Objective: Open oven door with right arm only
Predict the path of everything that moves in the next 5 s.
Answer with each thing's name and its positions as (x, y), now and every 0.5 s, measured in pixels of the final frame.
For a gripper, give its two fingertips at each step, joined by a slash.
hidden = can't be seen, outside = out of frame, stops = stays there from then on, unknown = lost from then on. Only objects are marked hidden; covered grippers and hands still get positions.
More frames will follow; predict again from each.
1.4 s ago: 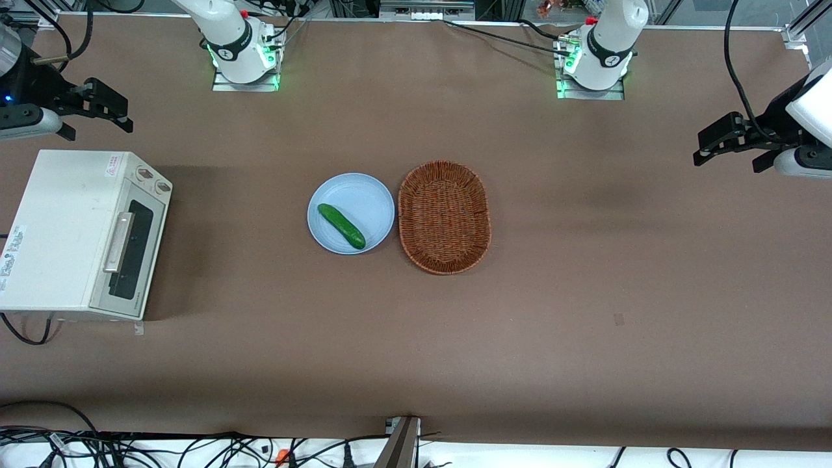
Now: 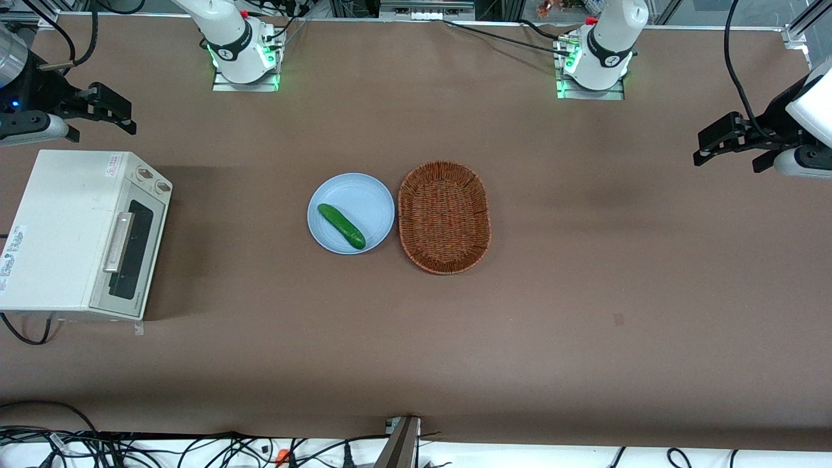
oven door with window: (130, 252) (130, 252) (130, 252) (130, 252) (130, 252) (130, 252) (130, 252) (131, 252) (148, 255) (166, 258) (181, 261)
gripper: (80, 139)/(132, 131) (80, 139)/(132, 131) (80, 138)/(132, 131) (81, 138)/(132, 131) (83, 140)/(134, 132) (101, 182)/(134, 178) (116, 232)/(117, 232) (118, 243)/(118, 243) (128, 245)/(128, 245) (191, 257)/(191, 257) (216, 275)/(217, 275)

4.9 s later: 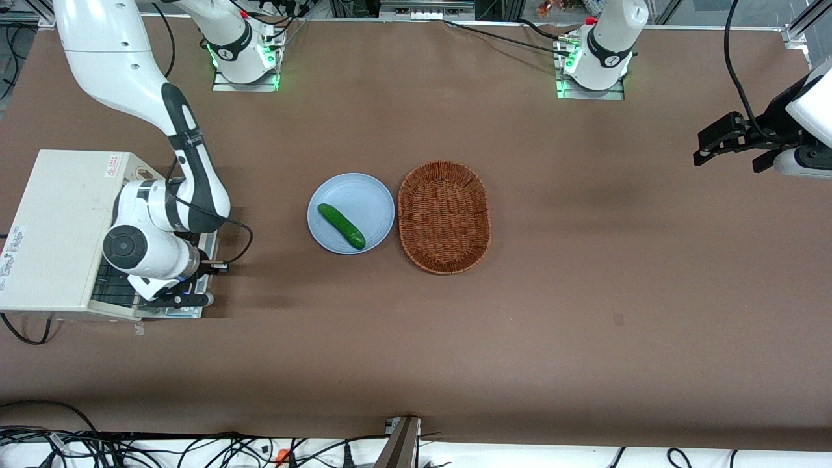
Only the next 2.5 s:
gripper: (215, 272)/(216, 272) (203, 289)/(217, 290) (134, 239)/(177, 243) (97, 155)/(148, 152) (95, 152)/(146, 148) (94, 149)/(146, 145)

